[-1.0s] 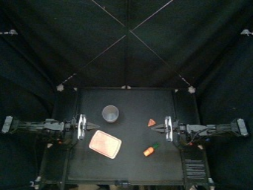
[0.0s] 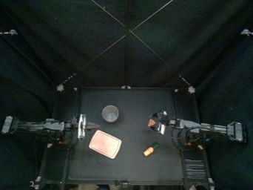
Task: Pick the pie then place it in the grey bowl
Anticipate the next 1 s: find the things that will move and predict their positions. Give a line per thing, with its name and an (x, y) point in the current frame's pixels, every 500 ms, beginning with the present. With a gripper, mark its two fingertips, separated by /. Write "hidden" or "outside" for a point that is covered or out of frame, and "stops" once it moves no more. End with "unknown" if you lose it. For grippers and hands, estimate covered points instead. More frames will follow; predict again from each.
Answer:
right gripper: (149, 117)/(149, 127) (149, 117)/(149, 128) (148, 123)/(153, 130)

